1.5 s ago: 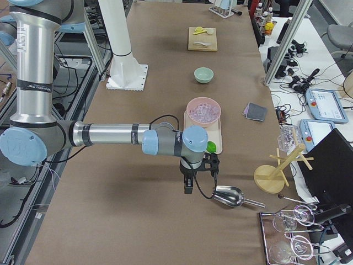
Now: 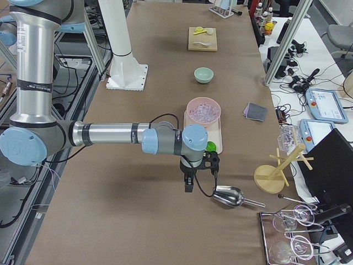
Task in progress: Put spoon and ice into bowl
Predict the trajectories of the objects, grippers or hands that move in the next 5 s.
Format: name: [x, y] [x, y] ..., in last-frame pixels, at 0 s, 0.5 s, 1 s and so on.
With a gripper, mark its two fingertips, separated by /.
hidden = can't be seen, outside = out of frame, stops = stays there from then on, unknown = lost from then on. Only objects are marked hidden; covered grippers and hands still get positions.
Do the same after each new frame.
right gripper: [189, 192]/[189, 190] [188, 192]/[188, 190] [191, 187]/[191, 185] [194, 180]/[194, 179] [196, 170]/[196, 169] [197, 160]/[197, 159] [202, 150]/[202, 148] [204, 145]/[204, 144] [206, 140]/[206, 139] [208, 137]/[208, 135] [210, 133]/[210, 132]
left gripper: outside outside outside outside outside [208, 28]/[208, 26] [201, 39]/[201, 37] [200, 42]/[200, 40] [199, 44]/[199, 43] stops

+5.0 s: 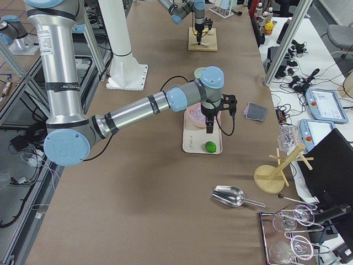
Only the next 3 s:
white spoon: [202, 44] [202, 44] [203, 43] [206, 42] [209, 41] [211, 40] [212, 40]
right gripper: [210, 133]/[210, 131] [210, 132]/[210, 131] [210, 130]/[210, 128] [209, 124]/[209, 122] [209, 118]/[209, 116] [208, 113]/[208, 112] [210, 110]/[210, 109]
left gripper: [199, 45]/[199, 43] [199, 44]/[199, 43] [200, 44]/[200, 43] [202, 43]/[202, 42] [205, 42]/[205, 41] stops

